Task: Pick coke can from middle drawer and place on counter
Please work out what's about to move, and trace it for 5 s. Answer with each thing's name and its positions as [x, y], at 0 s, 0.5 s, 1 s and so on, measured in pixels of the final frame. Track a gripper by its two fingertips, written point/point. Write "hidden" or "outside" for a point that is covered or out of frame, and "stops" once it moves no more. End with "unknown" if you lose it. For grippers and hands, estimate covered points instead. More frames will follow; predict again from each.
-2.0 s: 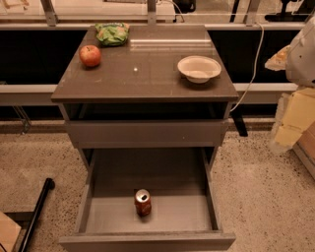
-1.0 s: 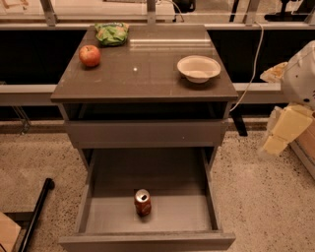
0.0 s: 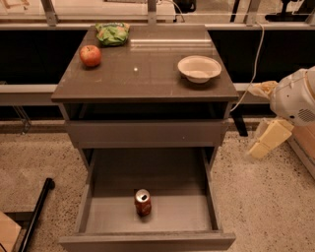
robot gripper with yellow fingers: [250, 157]/[248, 89] [233, 172]/[231, 107] [216, 187]/[214, 125] [201, 198]/[200, 138] [192, 199]/[190, 142] [182, 200]/[180, 145] [170, 200]/[168, 150] [158, 205]/[158, 159] [146, 211]/[149, 166] [141, 214]/[145, 174] [138, 216]/[142, 182]

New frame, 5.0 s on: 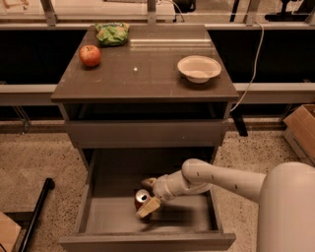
red coke can: [143, 202] [143, 201] [148, 194] [164, 165] [186, 124] [188, 106] [190, 100] [190, 87] [184, 76] [176, 68] [165, 65]
robot gripper with yellow fingers: [138, 216]/[142, 182] [138, 210]/[144, 186] [141, 200]/[149, 180] [158, 174]/[164, 149] [179, 136]/[185, 106] [179, 118]/[187, 86] [179, 110]/[190, 81] [179, 92]/[194, 69] [173, 80]/[188, 59] [166, 71]/[180, 52] [156, 67]/[169, 49]

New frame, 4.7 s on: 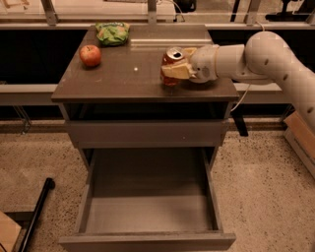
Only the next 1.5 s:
red coke can: [172, 66] [162, 64] [155, 64] [151, 65]
robot gripper with yellow fingers: [162, 69]/[176, 51] [152, 66]/[166, 48] [146, 67]/[160, 47] [142, 70]/[156, 48]

